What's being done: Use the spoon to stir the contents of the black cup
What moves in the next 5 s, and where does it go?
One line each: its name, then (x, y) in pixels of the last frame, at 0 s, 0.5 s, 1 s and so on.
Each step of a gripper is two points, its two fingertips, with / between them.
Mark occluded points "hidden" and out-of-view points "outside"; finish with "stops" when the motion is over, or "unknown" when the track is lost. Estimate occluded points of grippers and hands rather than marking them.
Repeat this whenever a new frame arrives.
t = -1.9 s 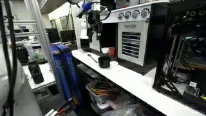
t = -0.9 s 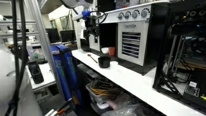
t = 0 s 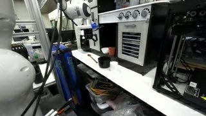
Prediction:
gripper: (95, 46)/(85, 46) (95, 46)/(85, 46) (94, 49)/(85, 50) (95, 51)/(87, 52) (93, 52)/(87, 54) (95, 54)/(88, 56) (96, 55)/(90, 57) (96, 56)/(89, 57) (95, 57)/(89, 58) stops

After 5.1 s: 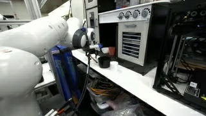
wooden spoon: (92, 58) (92, 58) (92, 58) (92, 58) (91, 58) (91, 56) (89, 51) (87, 49) (87, 50) (86, 50) (85, 51)
gripper: (96, 58)/(89, 59) (96, 58)/(89, 59) (96, 59)/(89, 60) (95, 60)/(90, 61) (94, 60)/(92, 60) (94, 59)/(93, 59) (93, 52)/(92, 52) (91, 50)/(90, 50) (90, 49)/(89, 50) (89, 50)/(87, 50) (88, 51)/(87, 51)

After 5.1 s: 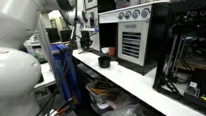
wooden spoon: (85, 51) (89, 49) (92, 46) (96, 44) (100, 42) (102, 41) (103, 41) (103, 41) (104, 40) (104, 38) (105, 37)
gripper: (89, 50)/(87, 50) (93, 47)/(91, 47) (96, 43)/(95, 43) (99, 37)/(98, 38) (103, 36)/(102, 37) (104, 35)/(103, 35) (105, 35)/(104, 35) (105, 35)/(104, 35) (105, 35)/(104, 35) (106, 31)/(106, 31) (106, 29)/(105, 29)

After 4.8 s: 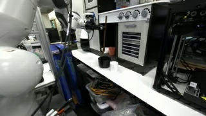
wooden spoon: (105, 36) (105, 39) (104, 41) (104, 45) (105, 46) (105, 47) (106, 48) (106, 50) (104, 50) (104, 50) (106, 49)
gripper: (106, 28)/(105, 29) (105, 31)/(105, 31) (105, 33)/(104, 33) (104, 36)/(104, 36) (105, 40)/(105, 40) (106, 40)/(105, 41) (106, 42)/(106, 42) (106, 44)/(106, 44) (105, 44)/(104, 44) (104, 44)/(103, 44) (107, 43)/(107, 43)

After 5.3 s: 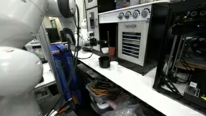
wooden spoon: (109, 48) (107, 49) (104, 50) (102, 50) (102, 48) (102, 49) (104, 50) (106, 49) (104, 49) stops
gripper: (109, 42)/(109, 42) (106, 43)/(106, 43) (103, 43)/(102, 44) (100, 44)/(100, 44) (100, 42)/(100, 42) (101, 42)/(100, 42) (103, 43)/(102, 44) (106, 43)/(105, 43) (104, 43)/(104, 43) (100, 43)/(100, 43) (102, 42)/(102, 42)

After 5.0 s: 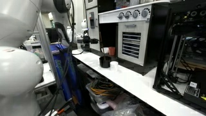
wooden spoon: (103, 49) (105, 42) (106, 35) (102, 30) (97, 34) (93, 39) (91, 43) (90, 47) (89, 48) (88, 50) (87, 52)
gripper: (102, 42)/(102, 42) (105, 41)/(105, 41) (104, 27)/(104, 27) (102, 23)/(101, 24) (100, 28)/(100, 28) (96, 34)/(95, 35) (94, 39)/(92, 40) (93, 44)/(92, 44) (90, 45)/(88, 46) (86, 51)/(84, 51) (90, 53)/(88, 53)

